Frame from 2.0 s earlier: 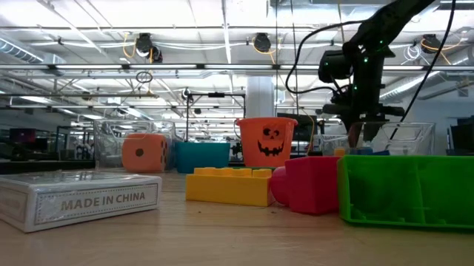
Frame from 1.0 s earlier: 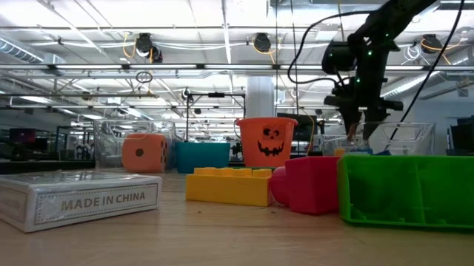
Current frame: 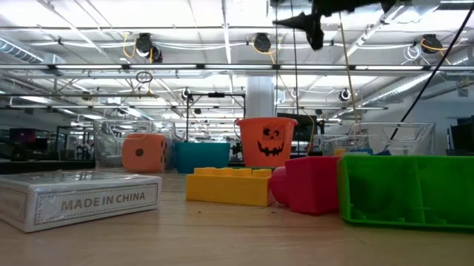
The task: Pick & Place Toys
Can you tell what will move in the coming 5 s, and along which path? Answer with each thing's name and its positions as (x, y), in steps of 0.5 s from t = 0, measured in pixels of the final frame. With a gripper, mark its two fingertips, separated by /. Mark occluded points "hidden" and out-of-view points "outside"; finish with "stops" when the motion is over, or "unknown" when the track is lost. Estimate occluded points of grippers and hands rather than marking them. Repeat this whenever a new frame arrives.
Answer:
robot's right gripper: (272, 9)/(274, 28) outside (346, 86)/(346, 110) (391, 154)/(385, 168) (407, 159)/(397, 163) (373, 125)/(371, 130) (398, 145)/(395, 145) (402, 160)/(400, 160) (405, 164)/(404, 164) (402, 164)/(402, 164) (343, 107)/(345, 114)

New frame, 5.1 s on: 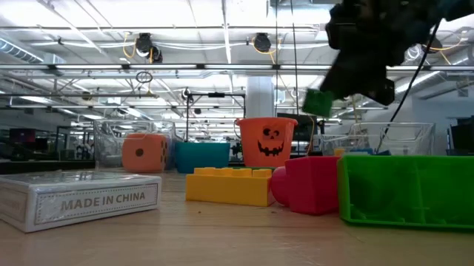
small green die: (318, 103) (310, 123) (338, 157) hidden hidden hidden hidden hidden hidden hidden hidden
robot's right gripper: (327, 96)/(330, 103) (312, 109)/(316, 119) (336, 146)/(342, 154) (348, 161)/(356, 169) (350, 163)/(365, 177) (338, 153)/(351, 168) (335, 143)/(346, 158) (334, 132)/(339, 140) (347, 148)/(348, 150) (347, 151)/(348, 152) (356, 164)/(357, 166)

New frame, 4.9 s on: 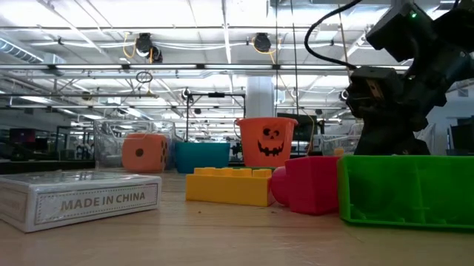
robot's right gripper: (355, 163)/(356, 164) (348, 153)/(349, 153) (332, 98)/(332, 98) (329, 112)/(329, 112) (336, 120)/(327, 125) (345, 147)/(329, 149) (353, 172)/(335, 169) (351, 173)/(340, 170) (340, 161)/(333, 159) (273, 52)/(275, 58) outside

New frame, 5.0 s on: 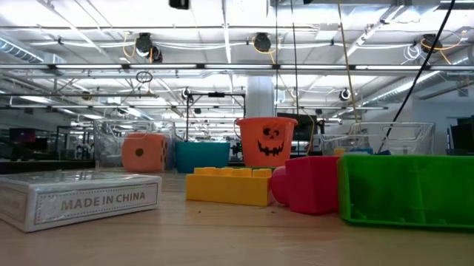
robot's left gripper: outside outside outside outside outside outside outside outside (256, 4)/outside stops
robot's right gripper: outside outside outside outside outside outside outside outside outside outside outside/(259, 4)

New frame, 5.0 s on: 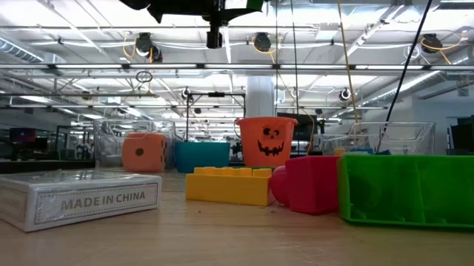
small green die: (256, 3) (256, 3) (256, 3) (256, 3) (256, 2) (256, 2) (256, 1) (257, 0) hidden (318, 9) (336, 41)
robot's left gripper: (257, 5)/outside (257, 6)/outside (257, 6)/outside (257, 5)/outside (257, 5)/outside (257, 4)/outside (258, 4)/outside (258, 1)/outside (254, 2)/outside outside outside
robot's right gripper: outside/(259, 4) (255, 2)/(260, 6) (256, 3)/(259, 5) (256, 3)/(259, 5) (256, 3)/(259, 5) (257, 4)/(260, 7) (257, 6)/(260, 8) (258, 3)/(261, 5) outside (308, 1)/(312, 3) (333, 38)/(337, 38)

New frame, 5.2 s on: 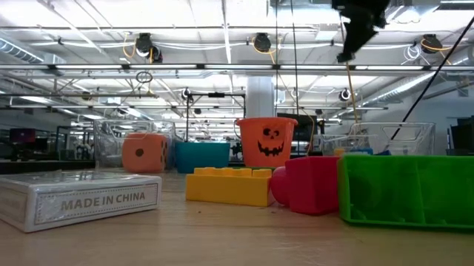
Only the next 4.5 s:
small green die: (345, 57) (366, 86) (378, 107) (386, 126) (391, 141) (393, 149) (396, 157) stops
robot's right gripper: (343, 55)/(347, 54) (369, 91)/(374, 91) (375, 104)/(381, 103) (380, 123)/(387, 123) (386, 140)/(394, 140) (389, 147)/(397, 146) (390, 147)/(400, 146) (361, 135)/(373, 138) (326, 77)/(332, 89) outside/(293, 16)

